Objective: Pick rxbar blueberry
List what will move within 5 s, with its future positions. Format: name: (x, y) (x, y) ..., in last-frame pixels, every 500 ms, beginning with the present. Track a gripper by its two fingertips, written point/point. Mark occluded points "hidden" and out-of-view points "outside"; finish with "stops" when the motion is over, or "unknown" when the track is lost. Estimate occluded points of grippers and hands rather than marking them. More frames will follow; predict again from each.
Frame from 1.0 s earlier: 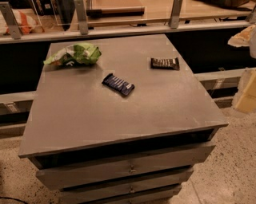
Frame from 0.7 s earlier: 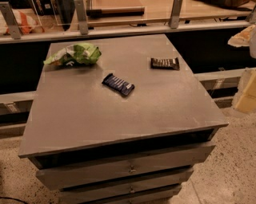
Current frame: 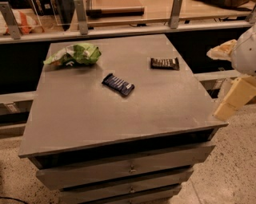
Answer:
robot gripper: (212, 119)/(208, 54) (183, 124)/(191, 63) (159, 119)/(182, 63) (150, 113)/(177, 60) (146, 108)/(176, 58) (140, 104)/(171, 59) (132, 102)/(162, 62) (125, 103)/(154, 64) (120, 102)/(149, 66) (115, 101)/(144, 68) (111, 99)/(141, 70)

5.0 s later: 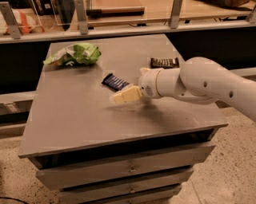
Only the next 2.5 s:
blue snack bar: (118, 84) (118, 84) (118, 84) (116, 82) (110, 77) (99, 69)
robot gripper: (111, 99)/(141, 70) (109, 97)/(135, 71) (110, 90)/(124, 75) (110, 84)/(118, 75) (105, 79)/(112, 70) (95, 71)/(102, 61)

